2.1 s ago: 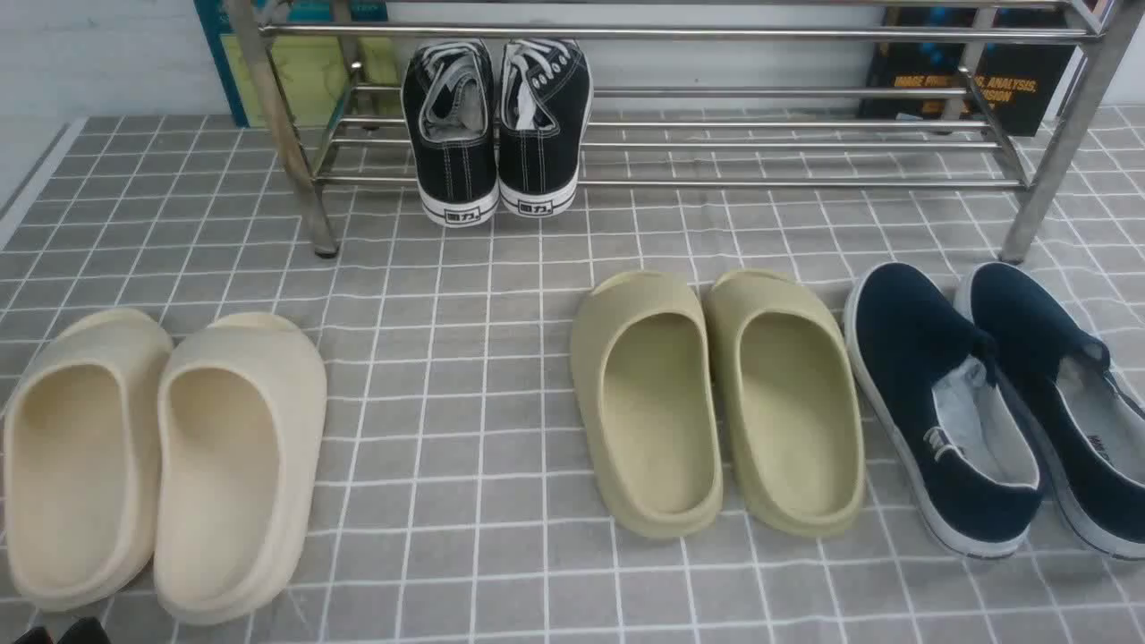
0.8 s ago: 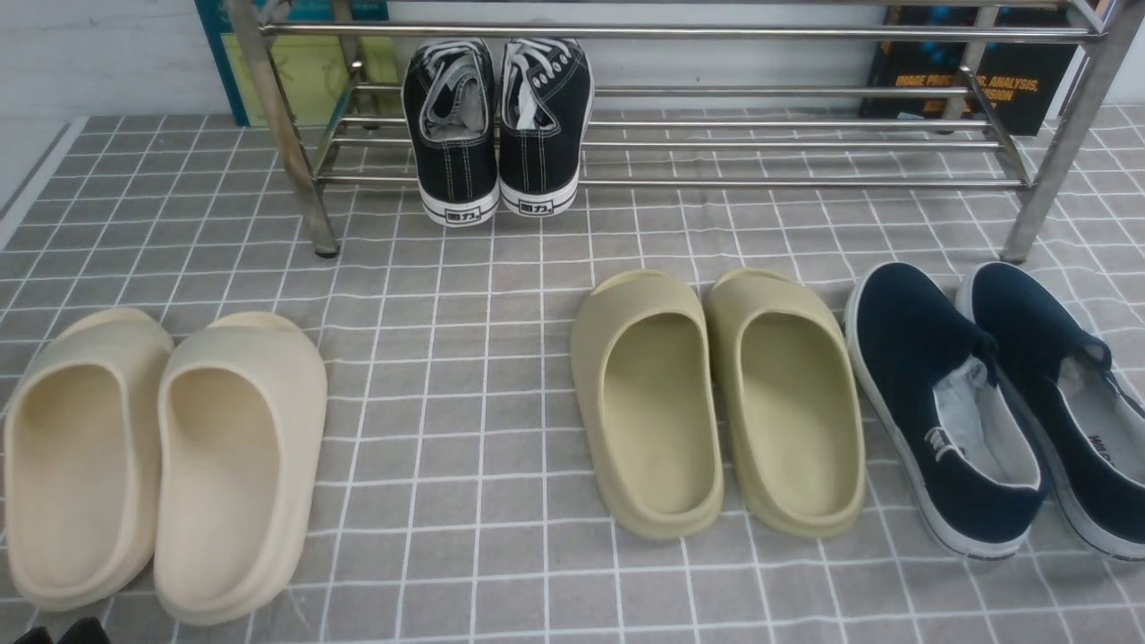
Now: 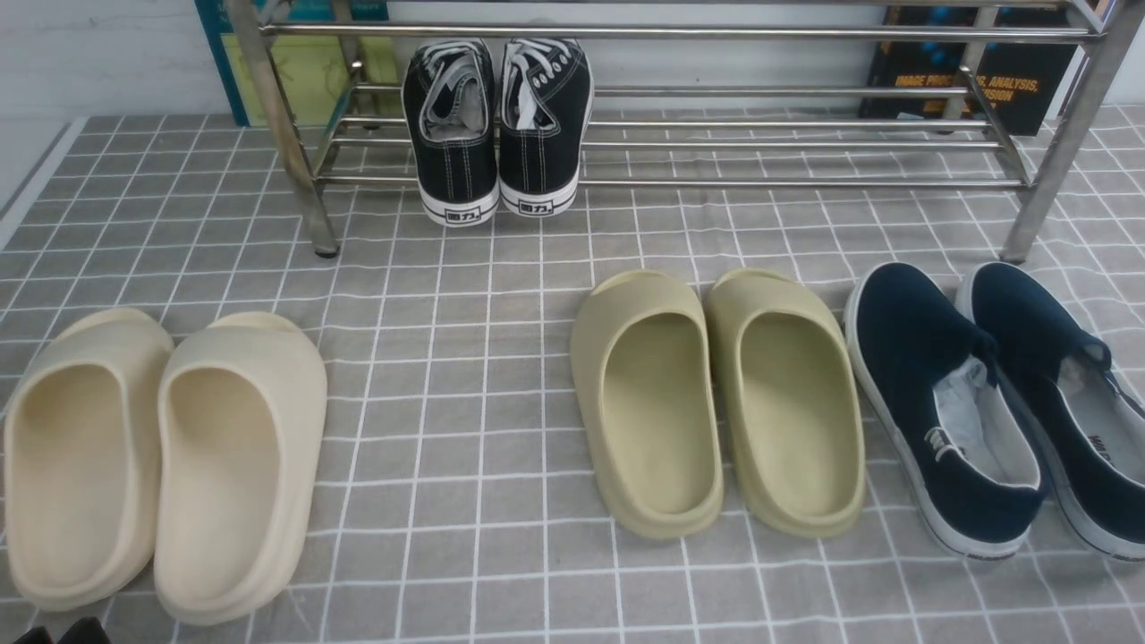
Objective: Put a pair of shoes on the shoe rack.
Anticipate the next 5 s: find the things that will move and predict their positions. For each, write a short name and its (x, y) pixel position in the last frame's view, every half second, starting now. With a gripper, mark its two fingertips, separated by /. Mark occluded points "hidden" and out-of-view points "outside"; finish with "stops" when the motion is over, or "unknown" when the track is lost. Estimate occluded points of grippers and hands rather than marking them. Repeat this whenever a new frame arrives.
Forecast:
navy slip-on shoe: (943, 408) (943, 408) (943, 408) (943, 408) (943, 408) (943, 408) (943, 408) (942, 407) (946, 364) (940, 236) (885, 180)
robot's right gripper: outside outside outside outside outside outside (1071, 449)/(1095, 439) (917, 484)/(969, 461) (944, 488)/(950, 485) (933, 313)/(939, 310) (881, 264)/(887, 262)

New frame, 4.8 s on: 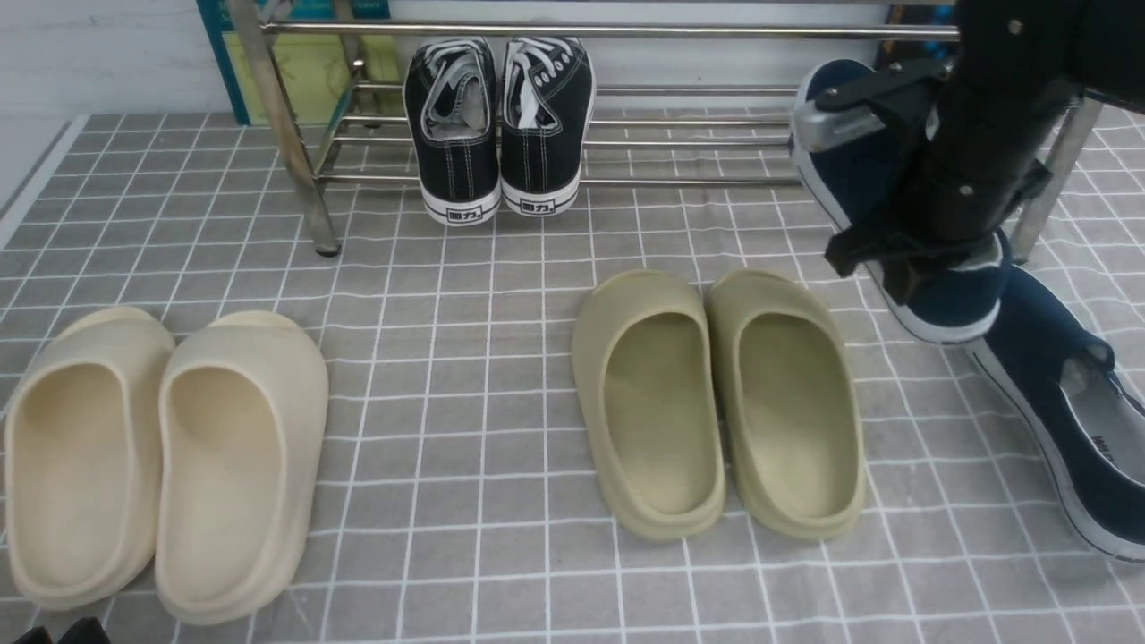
navy slip-on shoe: (898, 200) (870, 157) (834, 141) (834, 142) (835, 143) (835, 142) (830, 134) (826, 126) stops
robot's right gripper: (895, 288)/(901, 285) (856, 239)/(862, 236) (817, 216)/(829, 211) (842, 173)/(895, 150) (947, 249)/(957, 244) (872, 247)/(872, 247) (852, 186)/(852, 186) (860, 190)/(864, 189) (997, 179)/(1066, 157) (1060, 426)/(1135, 413) (1069, 510)/(1105, 504)

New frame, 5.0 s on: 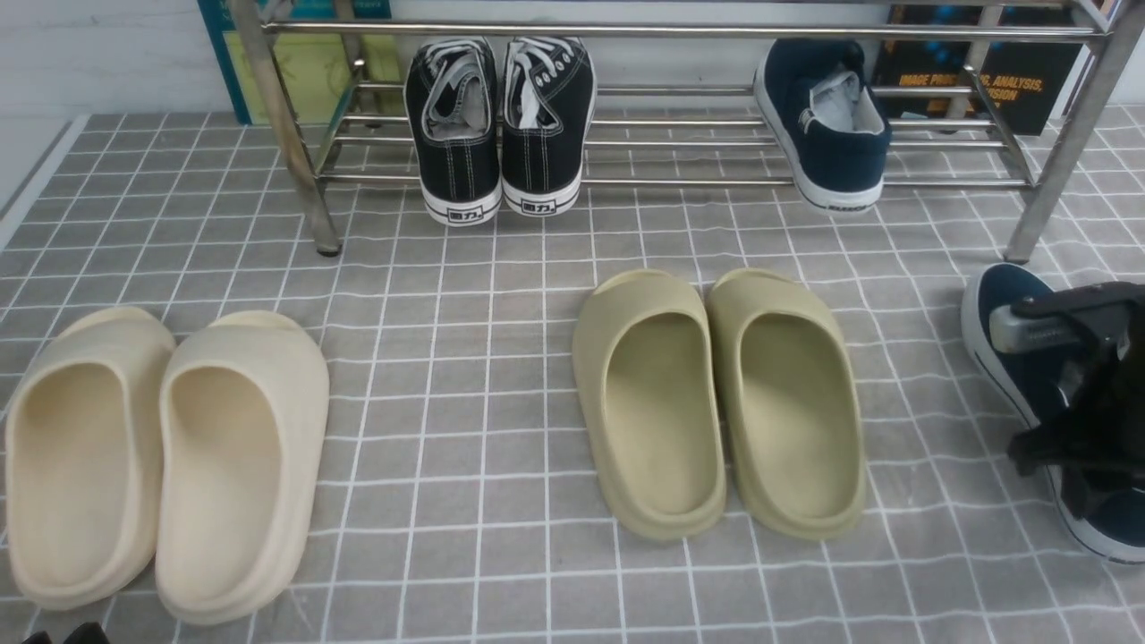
navy slip-on shoe: (1068, 411) (1070, 322) (1072, 233) (1012, 169) (971, 140) (947, 128) stops
robot's right gripper: (1069, 510)/(1105, 504) (1122, 442)/(1128, 441) (1082, 318)/(1089, 317) (1001, 241)/(1006, 240) (946, 203)/(951, 202) (918, 199)/(923, 198) (915, 183)/(935, 177) (958, 95)/(996, 85) (994, 240)/(994, 240) (989, 212)/(990, 212) (1032, 78)/(1034, 78)

